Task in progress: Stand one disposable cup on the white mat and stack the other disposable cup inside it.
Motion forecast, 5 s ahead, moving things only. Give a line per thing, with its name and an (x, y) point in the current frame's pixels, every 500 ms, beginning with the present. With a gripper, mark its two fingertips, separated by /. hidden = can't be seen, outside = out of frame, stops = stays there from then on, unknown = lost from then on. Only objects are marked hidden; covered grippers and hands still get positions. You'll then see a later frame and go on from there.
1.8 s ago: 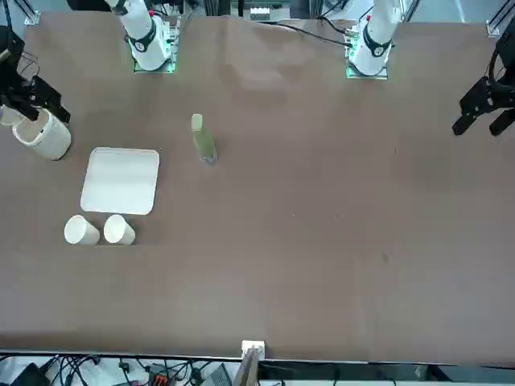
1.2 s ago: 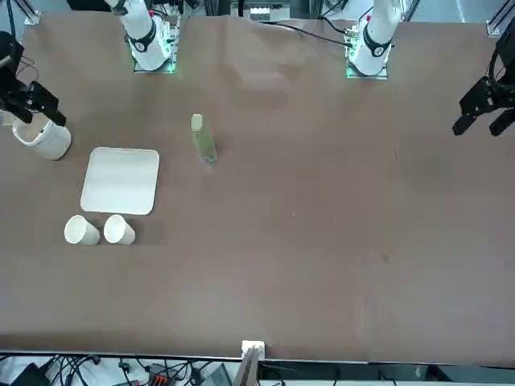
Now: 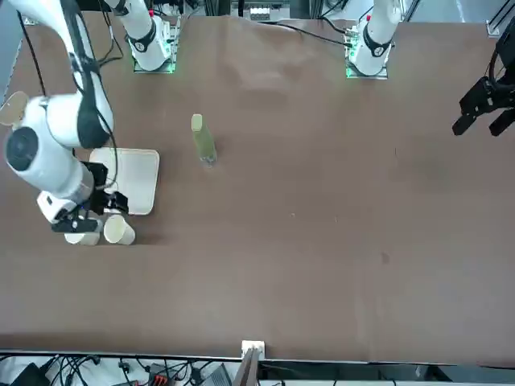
white disposable cup: (119, 230) (119, 230) (119, 230) (119, 230) (106, 219) (102, 190) (112, 172) stops
left gripper: (126, 205)/(122, 212) (129, 210)/(125, 217) (132, 215)/(128, 222) (134, 220)/(130, 228) (121, 206)/(117, 214) (118, 177)/(115, 186) (128, 163)/(125, 171) (129, 163)/(126, 170) (129, 165)/(126, 173) (120, 158)/(117, 166) (98, 162)/(95, 171)

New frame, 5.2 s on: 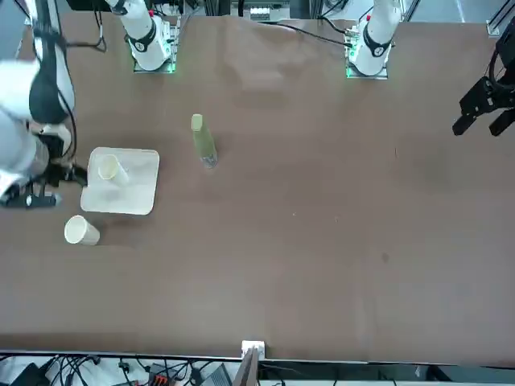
white disposable cup: (81, 231) (81, 231) (81, 231) (81, 231) (79, 233) (78, 235) (64, 216) (67, 183) (83, 167) (101, 158) (105, 162)
left gripper: (87, 175)/(84, 185) (100, 219)/(97, 228) (101, 226)/(98, 234) (98, 225)/(95, 233) (93, 226)/(90, 234) (89, 227)/(86, 235) (74, 207)/(71, 215) (78, 173)/(75, 181) (93, 157)/(91, 165) (110, 149)/(108, 156) (114, 151)/(112, 159)

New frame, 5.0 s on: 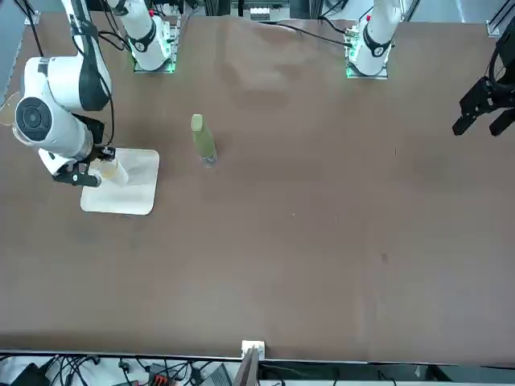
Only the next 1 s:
left gripper: (114, 151)/(112, 159) (114, 156)/(111, 164) (100, 151)/(98, 161)

